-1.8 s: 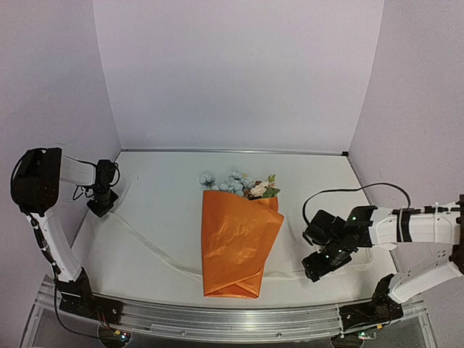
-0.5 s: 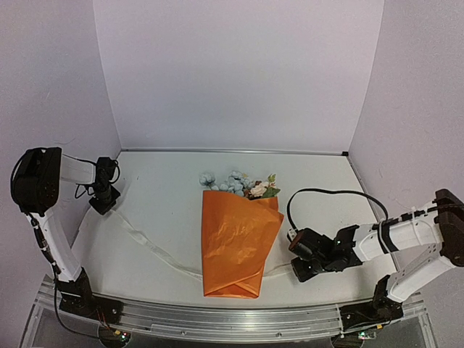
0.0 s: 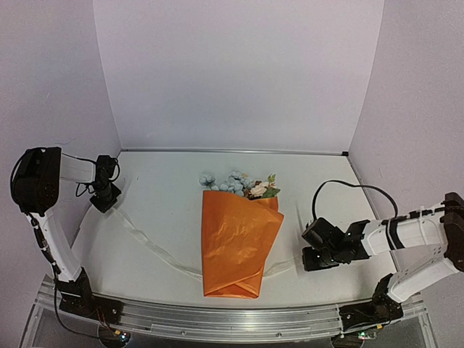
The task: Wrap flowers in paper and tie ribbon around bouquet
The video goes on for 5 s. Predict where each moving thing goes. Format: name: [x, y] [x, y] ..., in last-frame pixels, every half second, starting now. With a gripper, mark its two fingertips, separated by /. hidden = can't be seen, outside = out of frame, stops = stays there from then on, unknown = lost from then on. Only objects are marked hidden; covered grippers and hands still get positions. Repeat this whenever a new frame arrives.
white printed ribbon: [218, 274] [218, 274] [218, 274] [218, 274] [221, 267] [224, 256] [227, 244] [228, 241] [228, 240] [238, 240] [252, 240]
left gripper: [112, 208]/[115, 206] [113, 208]/[115, 206] [113, 207]/[115, 205] [113, 207]/[115, 205] [111, 205]/[114, 203] [108, 202]/[110, 199] [105, 198]/[107, 196] [104, 196]/[106, 194] [102, 193]/[104, 190] [147, 202]/[149, 200] [216, 220]/[217, 217]
right gripper: [305, 269]/[303, 255] [308, 266]/[304, 256] [310, 262]/[305, 256] [310, 256]/[306, 252] [311, 248]/[309, 244] [309, 237]/[306, 233] [307, 225]/[304, 222] [313, 224]/[310, 220] [316, 224]/[313, 221] [328, 230]/[321, 225] [348, 241]/[333, 231]

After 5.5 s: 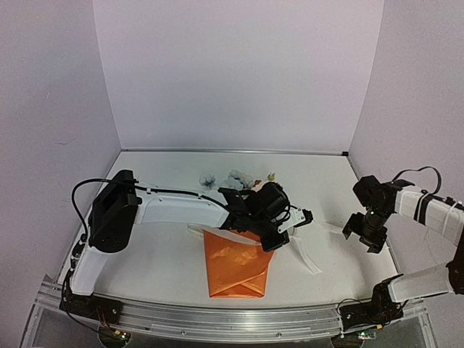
left gripper: [289, 239]/[290, 236] [295, 238]/[296, 235] [302, 237]/[302, 234] [310, 238]/[310, 234] [317, 245]/[313, 236] [272, 215]/[284, 208] [226, 222]/[235, 216] [210, 229]/[220, 225] [208, 234]/[218, 232] [211, 229]/[215, 227] [214, 220]/[217, 218]
right gripper: [368, 252]/[346, 239] [363, 246]/[345, 234] [357, 240]/[345, 229] [349, 222]/[346, 222] [351, 191]/[348, 190] [330, 183]/[328, 180] [272, 189]/[270, 186] [244, 205]/[241, 202] [237, 219]/[234, 216] [239, 232]/[236, 229] [237, 241]/[235, 238]

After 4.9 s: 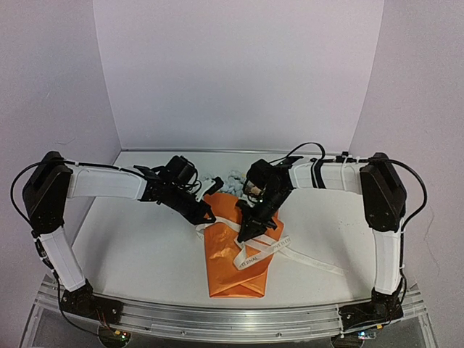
left gripper: [212, 223]/[216, 220] [218, 215]/[221, 212] [220, 215]/[223, 212] [221, 226]/[225, 223] [223, 223]/[227, 220] [228, 228]/[231, 225] [230, 247]/[234, 244] [229, 254]/[235, 251] [230, 247]/[238, 243] [231, 241]/[239, 238] [234, 232]/[240, 228]
right gripper: [240, 243]/[237, 240] [231, 236]/[228, 233] [231, 225]/[228, 223] [237, 233]/[233, 233] [239, 228]/[235, 227] [248, 229]/[244, 227] [261, 234]/[258, 231] [272, 237]/[268, 234] [282, 240]/[276, 236] [292, 243]/[286, 239] [296, 250]/[290, 246]

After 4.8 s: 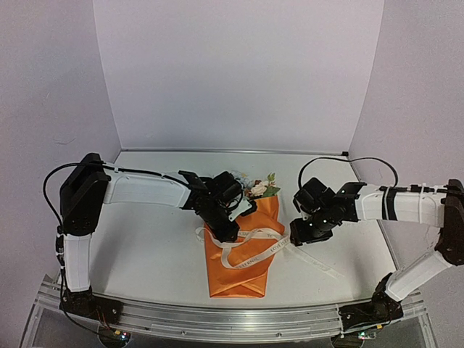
white printed ribbon: [257, 246] [255, 239] [253, 236] [250, 235] [242, 224] [241, 231] [242, 234] stops
left gripper: [231, 242]/[236, 240] [237, 221]/[243, 215] [223, 212]/[228, 207] [202, 207]/[205, 203] [172, 212]/[173, 209] [151, 225]/[153, 222] [145, 232]/[150, 228] [154, 222]/[163, 216] [177, 216]/[183, 207] [190, 234]/[189, 222] [196, 241]/[193, 230]
right gripper: [297, 246]/[291, 241] [295, 255]/[288, 252] [296, 257]/[291, 254] [304, 257]/[301, 254] [306, 227]/[303, 224] [320, 231]/[317, 229] [328, 236]/[321, 237] [323, 236]/[310, 241] [306, 240]/[292, 244] [297, 247]/[282, 251] [289, 252]/[276, 253]

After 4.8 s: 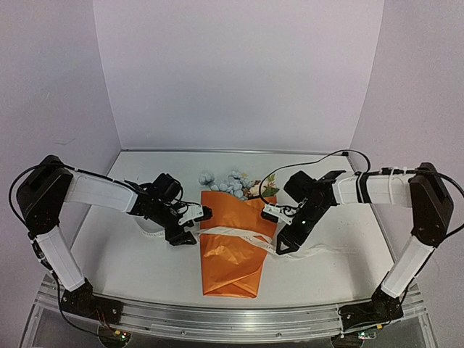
orange-wrapped flower bouquet: [235, 231] [235, 231] [235, 231] [235, 231] [234, 229] [229, 220] [228, 222] [226, 225] [222, 227] stops
white printed ribbon: [242, 235] [242, 235] [241, 234] [241, 231] [241, 232] [235, 229] [232, 232] [232, 235] [233, 238] stops
left gripper: [196, 243]/[192, 229] [195, 239]/[194, 230] [195, 234]/[196, 231] [197, 228]/[200, 222] [179, 233]/[179, 227] [136, 228]/[138, 224] [125, 230]/[127, 226] [121, 222]/[128, 217] [117, 211]/[130, 205] [115, 209]/[134, 200] [125, 231]/[145, 219]
right gripper: [293, 251]/[278, 254] [285, 252]/[275, 253] [276, 254]/[272, 252] [280, 244]/[277, 241] [290, 240]/[287, 238] [309, 239]/[306, 237] [316, 242]/[313, 241] [323, 244]/[315, 243] [331, 244]/[317, 245] [335, 244]/[315, 246] [322, 238]/[303, 243]

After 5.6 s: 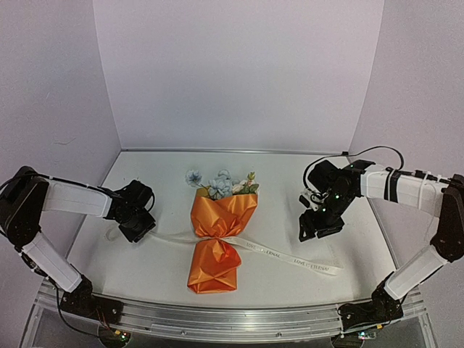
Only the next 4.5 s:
white printed ribbon: [233, 241] [233, 241] [235, 241] [243, 245] [245, 249] [245, 249] [245, 249] [245, 249] [245, 248] [238, 244]
left gripper: [141, 237]/[155, 225] [157, 234]/[162, 230] [186, 211]/[189, 208] [237, 241]/[240, 238] [244, 260]/[248, 257] [248, 260]/[253, 257] [249, 261]/[254, 257] [249, 260]/[256, 256] [249, 256]/[261, 250] [237, 238]/[248, 231]
right gripper: [319, 238]/[301, 241] [319, 238]/[301, 241] [319, 238]/[301, 241] [318, 240]/[301, 242] [316, 244]/[298, 245] [324, 259]/[306, 262] [327, 268]/[312, 272] [322, 271]/[317, 273] [317, 254]/[313, 255] [299, 227]/[296, 228]

